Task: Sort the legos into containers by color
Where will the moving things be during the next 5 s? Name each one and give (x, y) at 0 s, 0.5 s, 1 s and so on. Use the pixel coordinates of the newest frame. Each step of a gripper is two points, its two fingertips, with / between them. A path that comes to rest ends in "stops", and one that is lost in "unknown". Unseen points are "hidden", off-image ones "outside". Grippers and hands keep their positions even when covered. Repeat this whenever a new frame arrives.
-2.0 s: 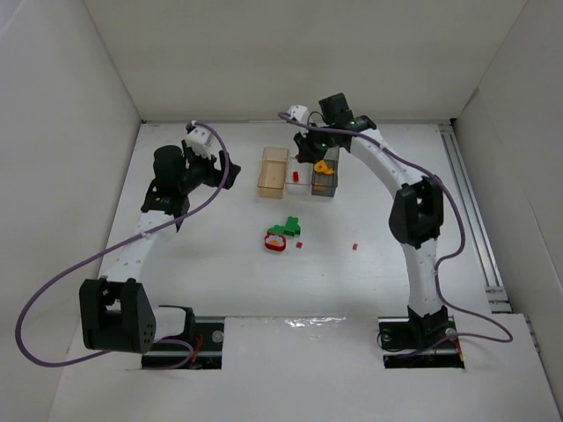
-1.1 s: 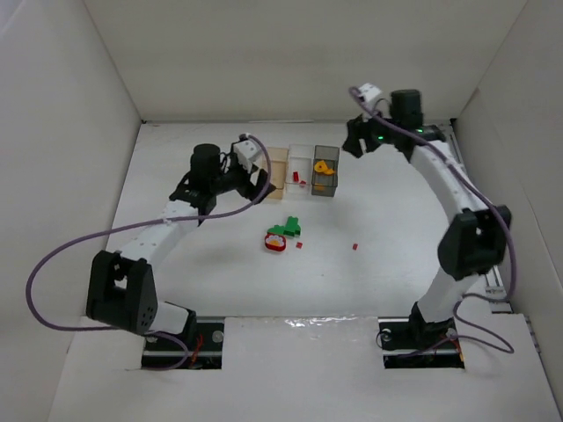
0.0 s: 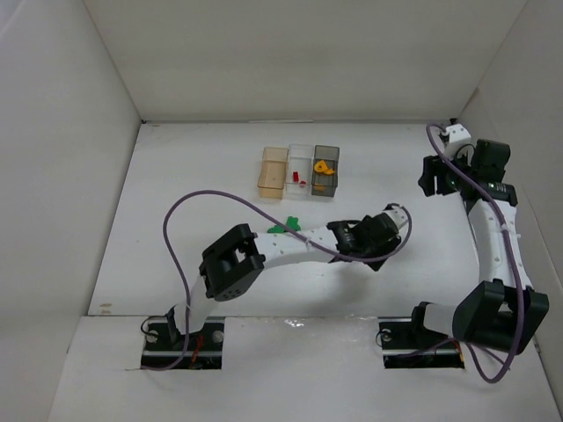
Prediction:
robot's left gripper: (365, 246)/(379, 259) (350, 243)/(363, 251) (355, 243)/(362, 247) (357, 244)/(359, 246) (334, 185)/(337, 186) (292, 144)/(295, 144) (300, 157)/(303, 158) (290, 151)/(310, 157) (211, 97)/(242, 96) (190, 135)/(220, 132) (187, 134)/(217, 130)
robot's right gripper: (419, 181)/(438, 175) (418, 183)/(438, 176) (417, 184)/(436, 177) (415, 186)/(434, 179) (389, 186)/(405, 177) (379, 156)/(402, 146) (373, 156)/(397, 145) (360, 191)/(377, 172) (321, 221)/(321, 217) (297, 243)/(297, 243) (303, 238)/(303, 238)

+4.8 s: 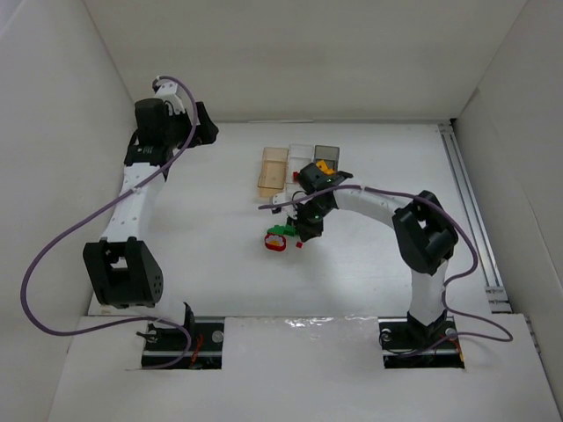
robot's left gripper: (187, 132)/(217, 128) (184, 137)/(214, 132) (183, 136)/(213, 132) (180, 140)/(210, 135) (180, 142)/(209, 136) (180, 145)/(208, 139) (177, 146)/(206, 139) (174, 142)/(203, 135) (175, 140)/(204, 133) (182, 138)/(210, 132) (186, 138)/(215, 133)
robot's right gripper: (302, 241)/(302, 241) (297, 231)/(297, 231) (308, 226)/(310, 217) (297, 252)/(302, 238) (296, 247)/(303, 232) (298, 252)/(304, 238) (298, 247)/(301, 238) (297, 252)/(299, 246) (301, 248)/(302, 244) (304, 177)/(306, 174) (301, 162)/(303, 160)

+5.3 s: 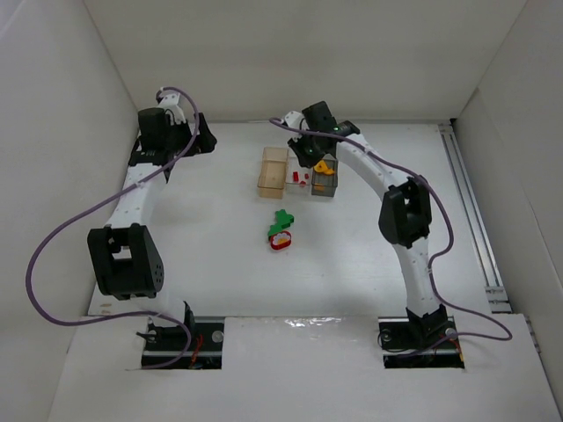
red oval lego with flower print: (280, 240) (280, 240) (280, 240) (280, 240) (280, 240) (280, 240) (283, 230) (283, 208) (278, 205) (274, 207) (272, 206)
green square lego brick: (281, 215) (281, 215) hidden hidden hidden hidden hidden (280, 183) (276, 178) hidden hidden
green square lego brick: (286, 220) (286, 220) (286, 220) (286, 220) (286, 220) (286, 219) (285, 211) (280, 192) (275, 189) stops
long green lego plate: (284, 224) (284, 224) (284, 224) (284, 224) (284, 224) (284, 224) (284, 216) (279, 197) (274, 193) (271, 196) (269, 195)
small green lego brick: (274, 229) (274, 229) (274, 229) (274, 229) (274, 229) (275, 229) (275, 220) (274, 199) (269, 196) stops
robot's left gripper: (187, 143)/(216, 140) (205, 164)/(234, 167) (191, 159)/(223, 159) (184, 164)/(217, 162) (183, 164)/(215, 162) (183, 164)/(216, 162) (186, 173)/(218, 177) (225, 186)/(246, 201) (245, 189)/(260, 196) (257, 183)/(272, 190) (261, 183)/(278, 188)
robot's right gripper: (302, 164)/(304, 162) (297, 170)/(306, 161) (276, 213)/(287, 200) (270, 218)/(284, 206) (274, 217)/(290, 207) (275, 216)/(287, 210) (278, 213)/(286, 209) (279, 169)/(288, 166) (277, 171)/(286, 168) (272, 174)/(281, 171) (270, 173)/(279, 169)

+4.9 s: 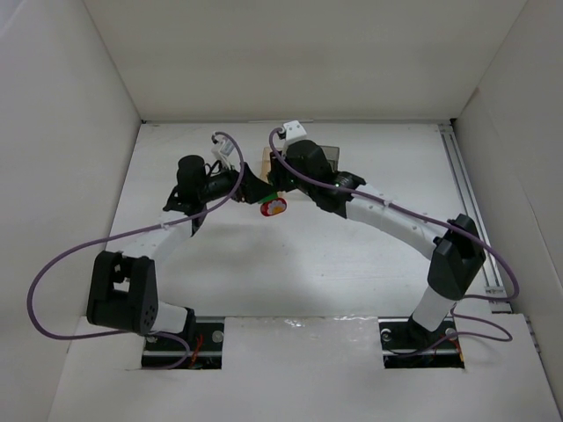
red oval lego with flower print: (274, 207) (269, 204) (271, 203) (259, 207) (247, 210) (241, 214) (242, 218) (243, 220) (246, 224) (250, 227) (251, 227)
green square lego brick: (272, 192) hidden hidden hidden hidden (247, 188) (252, 194) (257, 198) (264, 204) (268, 208) (269, 208)
long green lego plate: (270, 196) (267, 193) (268, 193) (258, 193) (247, 194) (243, 196) (249, 200) (254, 203) (260, 209) (263, 213) (263, 213)
small green lego brick: (267, 199) (263, 196) (264, 195) (253, 199) (242, 203) (236, 206) (238, 209) (241, 211) (245, 216) (250, 220) (251, 219)
robot's left gripper: (259, 182)/(276, 188) (269, 182)/(274, 183) (272, 181)/(277, 182) (276, 191)/(281, 191) (244, 188)/(251, 188) (233, 194)/(240, 193) (243, 199)/(248, 200) (251, 194)/(254, 199) (259, 203)/(261, 208) (262, 206)/(263, 213) (263, 206)/(264, 212)
robot's right gripper: (271, 174)/(280, 171) (269, 172)/(279, 169) (271, 169)/(281, 166) (270, 160)/(280, 158) (282, 143)/(291, 141) (271, 166)/(280, 163) (278, 169)/(288, 162) (291, 181)/(288, 170) (282, 208)/(279, 193) (277, 216)/(274, 200) (271, 217)/(268, 203)

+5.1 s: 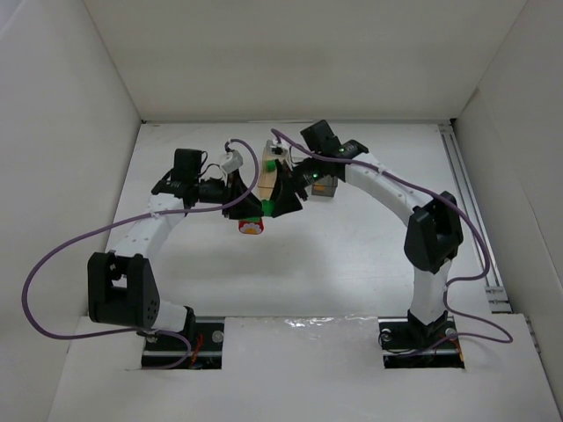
red oval lego with flower print: (251, 227) (251, 229) (252, 227) (255, 222) (257, 224) (258, 235) (256, 234) (253, 224) (251, 216) (252, 214) (254, 212)
green square lego brick: (268, 207) (267, 207) (268, 206) (271, 202) (272, 197) (271, 170) (270, 165) (271, 176) (272, 185) stops
long green lego plate: (263, 213) (262, 211) (262, 209) (264, 206) (267, 208) (268, 219) (266, 217) (262, 206) (258, 197) (260, 195) (262, 192)
robot's left gripper: (263, 205)/(264, 212) (264, 201)/(266, 217) (264, 203)/(266, 216) (264, 206)/(265, 213) (267, 207)/(268, 213) (272, 220)/(273, 226) (255, 214)/(258, 220) (250, 208)/(254, 213) (255, 200)/(257, 202) (257, 202)/(258, 202) (257, 197)/(259, 197)
robot's right gripper: (270, 215)/(268, 205) (269, 214)/(268, 207) (271, 212)/(269, 205) (274, 208)/(272, 202) (276, 208)/(275, 201) (277, 185)/(276, 179) (267, 166)/(272, 161) (269, 175)/(278, 168) (297, 175)/(304, 159) (281, 182)/(285, 165) (275, 193)/(277, 177)

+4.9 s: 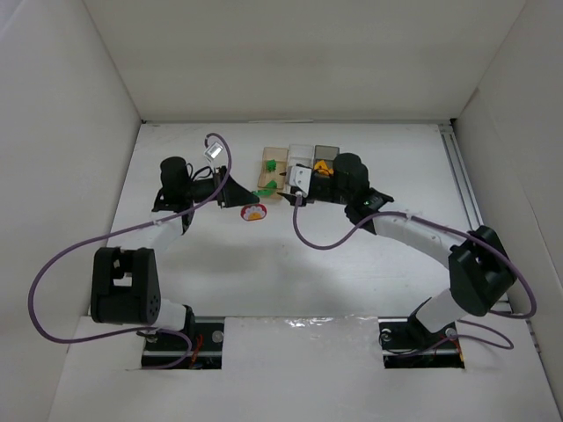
red oval lego with flower print: (253, 212) (256, 210) (257, 214) (260, 218) (262, 218) (262, 215) (263, 215) (265, 219) (254, 210) (253, 202) (247, 189)
long green lego plate: (262, 193) (264, 191) (265, 196) hidden hidden hidden (268, 198) (274, 181) hidden (273, 177) (274, 177)
small green lego brick: hidden hidden hidden hidden hidden hidden (266, 202) (266, 207) (255, 198) (253, 190) (245, 177)
robot's left gripper: (257, 197)/(259, 198) (259, 195)/(261, 195) (262, 201)/(265, 202) (266, 203)/(269, 204) (264, 203)/(271, 206) (263, 198)/(271, 203) (264, 201)/(267, 203) (264, 206)/(267, 208) (252, 198)/(255, 199) (251, 191)/(254, 191) (242, 176)/(244, 176)
robot's right gripper: (276, 192)/(279, 175) (271, 200)/(272, 184) (267, 201)/(267, 187) (269, 202)/(268, 191) (270, 199)/(270, 195) (272, 197)/(272, 192) (274, 195)/(274, 191) (275, 160)/(276, 157) (275, 163)/(277, 160) (272, 176)/(279, 161) (293, 183)/(291, 173)

